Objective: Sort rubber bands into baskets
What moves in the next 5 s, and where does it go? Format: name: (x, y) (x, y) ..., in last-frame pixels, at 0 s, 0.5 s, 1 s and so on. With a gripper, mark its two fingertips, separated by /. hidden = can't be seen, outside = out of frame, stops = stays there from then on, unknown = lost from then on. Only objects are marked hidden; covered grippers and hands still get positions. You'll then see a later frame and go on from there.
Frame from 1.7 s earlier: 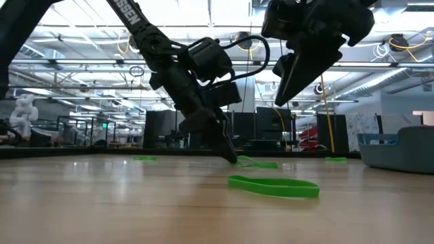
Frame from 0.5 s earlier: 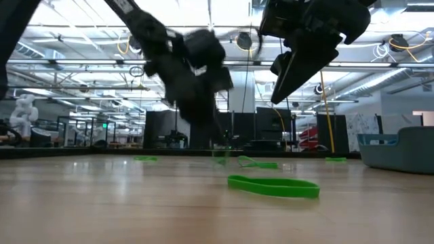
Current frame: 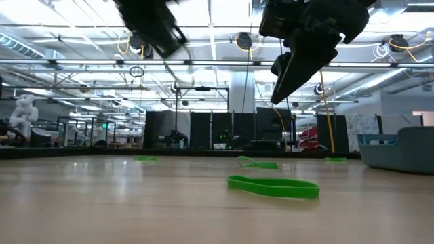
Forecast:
green rubber band: (336, 159) (336, 159) (336, 159) (336, 159) (336, 159) (336, 159) (336, 159) (336, 159) (340, 158) (327, 142) (283, 86)
robot's left gripper: (172, 51)/(172, 51) outside outside outside outside outside (184, 32)/(174, 26) (190, 27)/(180, 21) (186, 23)/(175, 15) (183, 29)/(171, 22) (188, 33)/(183, 27)
robot's right gripper: (280, 94)/(273, 102) (252, 73)/(247, 83) (226, 47)/(222, 60) (227, 46)/(222, 59) (227, 46)/(223, 59) (267, 79)/(265, 86) (311, 120)/(316, 119) (317, 148)/(323, 147) (328, 165)/(333, 163) (326, 147)/(326, 147) (269, 73)/(269, 73)

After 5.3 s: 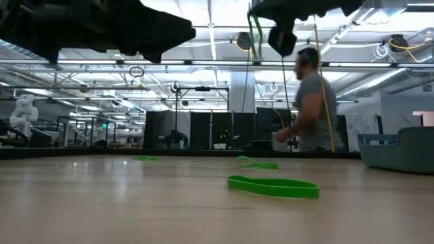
green rubber band: (255, 36) (245, 32) (234, 28) (228, 26) (202, 27) (160, 33) hidden hidden hidden hidden hidden
robot's left gripper: (193, 31)/(188, 24) (227, 28)/(223, 9) (241, 26)/outside (241, 25)/(239, 10) (238, 19)/(238, 18) outside outside outside outside outside (119, 116)/(112, 119)
robot's right gripper: (250, 18)/(250, 18) outside outside outside outside outside outside outside outside outside/(242, 11) (266, 86)/(266, 96)

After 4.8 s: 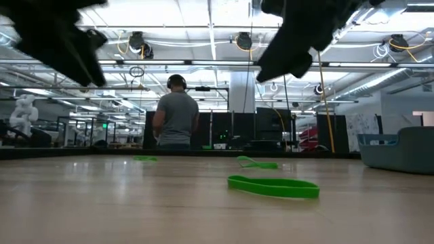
green rubber band: (145, 159) (145, 159) (145, 159) (145, 159) (144, 149) hidden hidden hidden hidden hidden hidden
robot's left gripper: (102, 83)/(87, 82) (145, 126)/(142, 128) (154, 151)/(152, 153) (152, 161)/(151, 162) (154, 149)/(154, 149) (102, 94)/(102, 94) outside outside outside outside (173, 53)/(158, 37)
robot's right gripper: (259, 62)/(257, 76) (262, 83)/(262, 93) (263, 83)/(262, 93) (262, 83)/(261, 93) (262, 83)/(261, 92) (263, 83)/(262, 92) (254, 71)/(254, 84) (254, 72)/(255, 84) (260, 82)/(260, 92) (275, 102)/(275, 108) (285, 110)/(285, 115)

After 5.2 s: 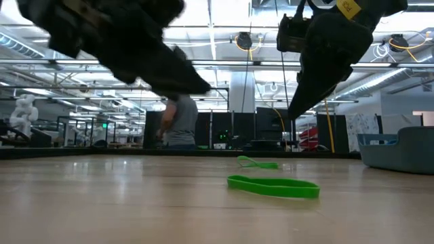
green rubber band: (273, 186) (273, 186) (258, 188) (210, 146) (37, 2) hidden hidden hidden hidden hidden hidden
robot's left gripper: (204, 85)/(191, 74) (248, 155)/(236, 159) (242, 186)/(229, 190) (219, 152)/(218, 151) outside outside outside outside (79, 53)/(63, 50) (195, 83)/(195, 84) (235, 119)/(235, 121)
robot's right gripper: (290, 114)/(289, 118) (291, 114)/(290, 118) (291, 113)/(290, 118) (291, 113)/(290, 118) (293, 112)/(292, 117) (292, 111)/(291, 116) (285, 105)/(285, 112) (286, 105)/(285, 112) (282, 106)/(282, 111) (289, 124)/(289, 126) (293, 126)/(291, 127)

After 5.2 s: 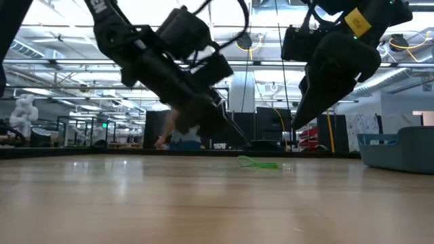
green rubber band: (258, 163) (258, 163) (254, 161) (190, 70) (10, 16) hidden hidden hidden hidden hidden hidden
robot's left gripper: (244, 136)/(244, 140) (247, 156)/(248, 164) (246, 159)/(246, 159) (195, 69)/(194, 69) outside outside outside outside (86, 27)/(61, 14) (165, 20)/(154, 13) (120, 30)/(111, 23)
robot's right gripper: (295, 126)/(292, 128) (296, 127)/(293, 128) (295, 127)/(293, 128) (298, 128)/(296, 130) (295, 125)/(293, 128) (293, 124)/(292, 127) (292, 123)/(292, 127) (292, 123)/(292, 127) (265, 98)/(264, 105) (262, 38)/(258, 50) (281, 20)/(276, 32)

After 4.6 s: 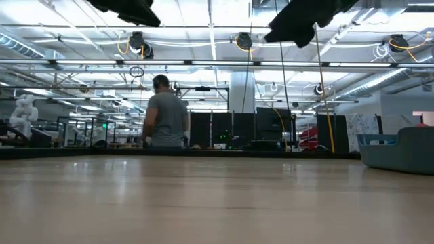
robot's left gripper: (157, 24)/(147, 18) (114, 32)/(105, 25) (104, 43)/(95, 35) (103, 70)/(94, 64) (104, 72)/(96, 66) stops
robot's right gripper: (266, 28)/(262, 40) (284, 21)/(278, 33) (302, 53)/(297, 65) (321, 73)/(315, 86) (329, 97)/(323, 105) (334, 108)/(328, 114) stops

